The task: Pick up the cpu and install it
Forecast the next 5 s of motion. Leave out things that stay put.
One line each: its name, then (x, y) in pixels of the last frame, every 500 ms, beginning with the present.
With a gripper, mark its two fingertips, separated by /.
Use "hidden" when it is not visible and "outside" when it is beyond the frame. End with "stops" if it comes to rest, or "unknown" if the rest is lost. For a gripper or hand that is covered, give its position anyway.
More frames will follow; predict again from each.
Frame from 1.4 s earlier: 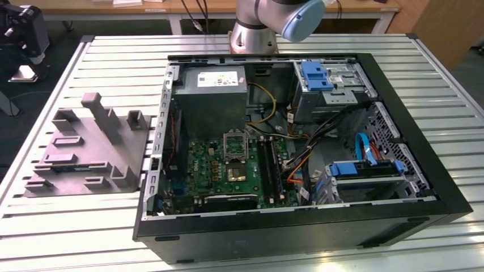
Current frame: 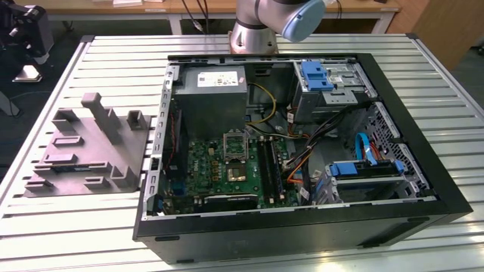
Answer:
square silver CPU chip: (28, 74) (30, 74) (32, 74) (34, 74) (36, 74) (40, 74) (44, 73) (49, 73) (57, 73) stops
gripper: (49, 80)/(24, 80) (51, 80)/(26, 80) (52, 80)/(27, 80) (52, 80)/(28, 80) (57, 79)/(32, 80) (58, 79)/(33, 80) (60, 79)/(35, 80) (69, 79)/(44, 79) (77, 79)/(52, 79) stops

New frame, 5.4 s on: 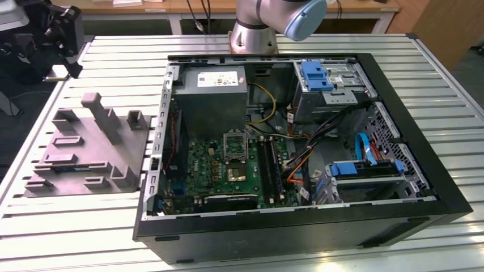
square silver CPU chip: (59, 73) (64, 73) (69, 74) (74, 75) (81, 76) (92, 76) (97, 76) (101, 76) stops
gripper: (78, 79)/(53, 79) (80, 79)/(56, 79) (91, 78)/(66, 78) (93, 80)/(69, 81) (99, 81)/(74, 81) (110, 81)/(85, 81) (118, 81)/(94, 81) stops

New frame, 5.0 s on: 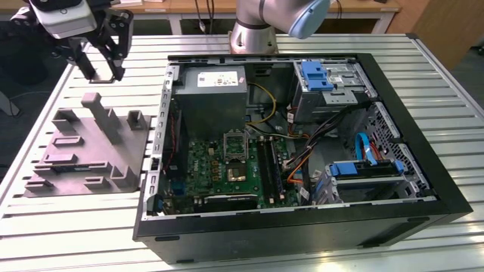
square silver CPU chip: (102, 76) (104, 76) (107, 76) (110, 76) (115, 76) (119, 76) (123, 76) (127, 76) (129, 76) stops
gripper: (121, 81)/(96, 81) (122, 81)/(97, 81) (124, 81)/(100, 81) (128, 80)/(103, 81) (132, 80)/(108, 80) (136, 80)/(112, 80) (140, 80)/(116, 80) (144, 80)/(120, 80) (146, 80)/(122, 80) stops

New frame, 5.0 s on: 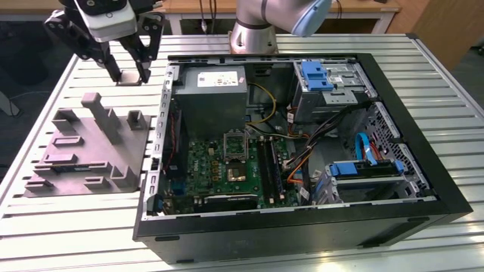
square silver CPU chip: (129, 79) (133, 79) (137, 79) (141, 79) (144, 79) (145, 79) (146, 79) (147, 79) stops
gripper: (147, 83)/(122, 83) (149, 84)/(124, 84) (156, 84)/(131, 84) (159, 84)/(135, 84) (160, 84)/(136, 84) (161, 84)/(137, 84) (163, 84)/(138, 84) (164, 84)/(139, 84) stops

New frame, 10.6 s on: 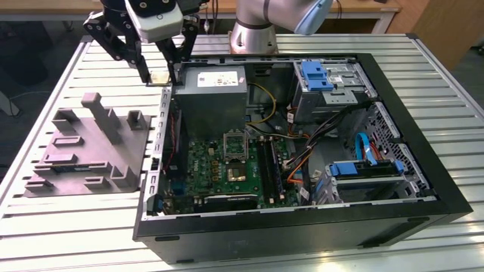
square silver CPU chip: (160, 79) (161, 79) (161, 79) (162, 79) (163, 79) (165, 82) (166, 82) (167, 82) stops
gripper: (175, 83)/(151, 83) (175, 83)/(151, 83) (179, 83)/(154, 83) (179, 83)/(155, 83) (179, 83)/(155, 83) (180, 86)/(156, 86) (183, 86)/(158, 86) stops

